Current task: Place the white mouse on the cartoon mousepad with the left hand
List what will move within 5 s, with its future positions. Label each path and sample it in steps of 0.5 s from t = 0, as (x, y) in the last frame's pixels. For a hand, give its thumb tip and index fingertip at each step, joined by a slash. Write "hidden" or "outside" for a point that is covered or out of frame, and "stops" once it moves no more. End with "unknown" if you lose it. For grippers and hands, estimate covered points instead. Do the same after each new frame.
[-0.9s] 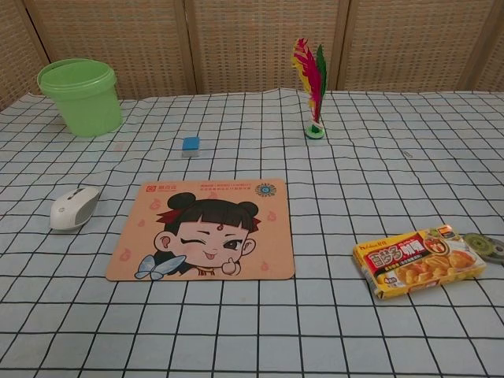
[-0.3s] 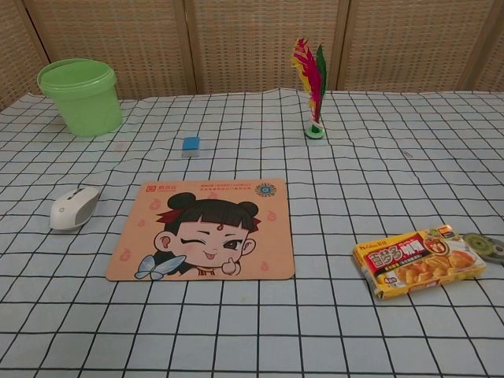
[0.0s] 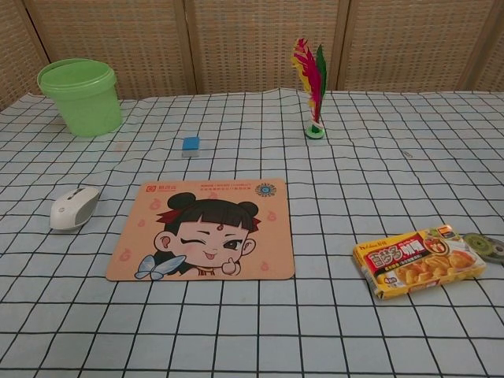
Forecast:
white mouse: (75, 208) (75, 208) (75, 208) (75, 208) (75, 208) (76, 207) (80, 202) (120, 190) (171, 204) (189, 209) (199, 213)
five-fingered robot hand: outside outside (0, 172)/(39, 130) (27, 204)/(93, 166) (39, 214)/(104, 184) (46, 217)/(103, 194) (56, 215)/(104, 194) (98, 204)/(143, 183) (149, 217)/(193, 195) (168, 224)/(211, 201) (176, 218)/(226, 192)

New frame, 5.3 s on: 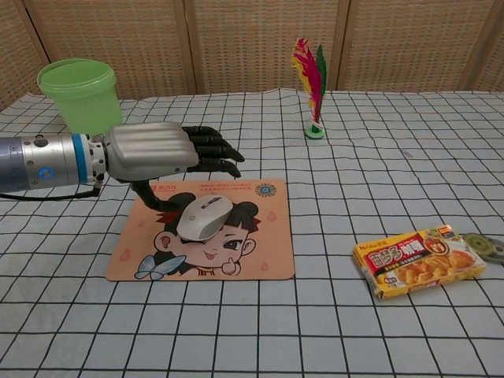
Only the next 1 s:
robot's left hand: (210, 184) (150, 144) outside

